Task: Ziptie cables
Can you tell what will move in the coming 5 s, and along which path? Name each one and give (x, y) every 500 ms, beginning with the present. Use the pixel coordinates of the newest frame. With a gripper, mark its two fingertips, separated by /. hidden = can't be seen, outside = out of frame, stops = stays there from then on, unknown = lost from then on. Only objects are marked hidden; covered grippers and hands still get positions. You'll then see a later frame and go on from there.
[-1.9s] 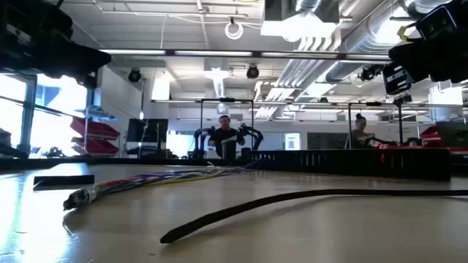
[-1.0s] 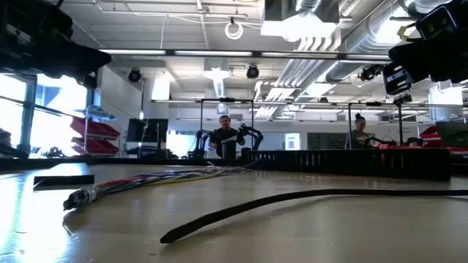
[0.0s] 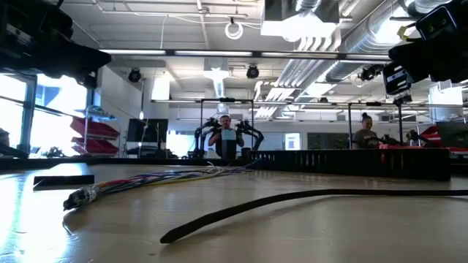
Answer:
black slotted cable duct: (347, 163) (347, 163) (347, 163) (347, 163) (347, 163) (325, 159) (247, 128) (130, 117) (79, 139) (66, 153) (58, 152)
robot's left gripper: (110, 57)/(110, 57) (115, 8)/(115, 8) (232, 65)/(228, 62) (285, 137)/(282, 139) (288, 158)/(286, 161) (274, 159)/(274, 159) (215, 123)/(215, 123) (119, 107)/(119, 107) (76, 139)/(76, 139) (40, 166)/(49, 166) (72, 113)/(75, 105)

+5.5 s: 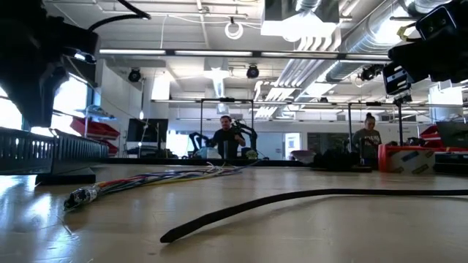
black slotted cable duct: (51, 151) (51, 151) (55, 151) (68, 152) stops
multicolored wire bundle: (150, 180) (150, 180) (150, 180) (150, 180) (150, 180) (150, 180) (150, 180) (189, 172) (211, 92) (161, 40) (156, 66)
flat black duct cover: (66, 176) (66, 176) (62, 176) (54, 177) stops
robot's left gripper: (47, 126)/(41, 125) (31, 110)/(28, 112) (38, 149)/(38, 149) (22, 109)/(22, 109) (158, 65)/(151, 61) (125, 155)/(55, 147) (128, 211)/(82, 220) (207, 185)/(205, 185) (256, 14)/(256, 14) outside outside

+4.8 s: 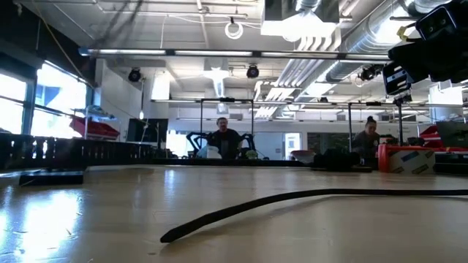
multicolored wire bundle: (121, 15) (208, 142) (231, 158) (253, 174) stops
black zip tie: (311, 197) (311, 197) (311, 197) (311, 197) (311, 197) (311, 197) (311, 197) (311, 197) (311, 197) (311, 197) (316, 187)
robot's left gripper: outside (295, 19)/(295, 19) (338, 98)/(338, 98) (352, 94)/(361, 85) (293, 58)/(299, 53) (237, 1)/outside (173, 47)/(176, 43) (178, 73)/(181, 68) stops
robot's right gripper: (391, 53)/(391, 53) (391, 53)/(391, 53) (391, 53)/(391, 53) (391, 53)/(391, 53) (391, 53)/(391, 53) (390, 53)/(390, 53) (366, 52)/(366, 52) (397, 33)/(393, 37) outside/(421, 89) outside outside

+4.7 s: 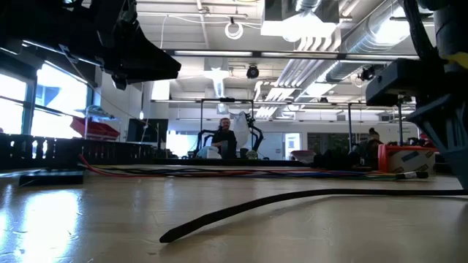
multicolored wire bundle: (253, 174) (253, 174) (253, 174) (253, 174) (253, 174) (253, 174) (260, 166) (268, 158) (275, 150) (272, 165) (271, 175)
black zip tie: (311, 197) (320, 180) (329, 143) (338, 106) (348, 78) (365, 86) (339, 95) (313, 104) (287, 113) (278, 132) (272, 144)
robot's left gripper: (179, 72)/(181, 66) (179, 72)/(181, 66) (172, 50)/(174, 43) (201, 65)/(204, 62) (225, 108)/(225, 109) (240, 170)/(238, 171) (234, 190)/(235, 190) (252, 145)/(252, 145) (259, 130)/(259, 130) (259, 132)/(261, 129) (262, 108)/(266, 107)
robot's right gripper: outside (464, 204)/(462, 203) (353, 75)/(353, 75) outside outside outside outside (317, 19)/(317, 19) (281, 37)/(281, 37) (264, 111)/(264, 111) (267, 88)/(267, 88)

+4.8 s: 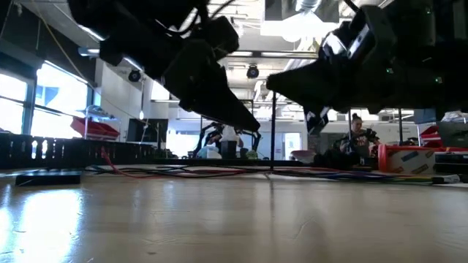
black zip tie: (273, 143) (272, 146) (271, 149) (270, 152) (267, 154) (266, 155) (264, 156) stops
robot's left gripper: (258, 125)/(260, 124) (278, 121)/(281, 120) (283, 117)/(283, 117) (277, 134)/(277, 134) (274, 142)/(274, 142) (274, 143)/(274, 143) stops
robot's right gripper: (266, 84)/(266, 84) (268, 86)/(268, 86) (268, 100)/(268, 100) (275, 115)/(271, 124) (283, 78)/(274, 90) (268, 120)/(268, 121) (269, 88)/(269, 88) (286, 121)/(286, 125) (286, 153)/(290, 159) (267, 155)/(271, 161) (261, 148)/(262, 153)

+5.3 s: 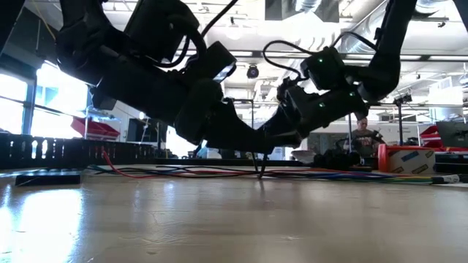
robot's left gripper: (272, 148)/(272, 148) (272, 148)/(272, 148) (258, 139)/(258, 139) (249, 131)/(249, 131) (249, 128)/(249, 128) (255, 122)/(255, 122) (254, 123)/(254, 123) (247, 125)/(247, 125) (245, 127)/(245, 127) (248, 123)/(248, 123) (251, 122)/(251, 122)
robot's right gripper: (253, 136)/(255, 143) (242, 152)/(244, 157) (243, 157)/(243, 157) (241, 152)/(241, 152) (259, 156)/(259, 156) (258, 154)/(258, 154) (260, 151)/(260, 151) (229, 111)/(231, 109) (280, 68)/(281, 74) (316, 135)/(323, 145) (274, 164)/(286, 171)

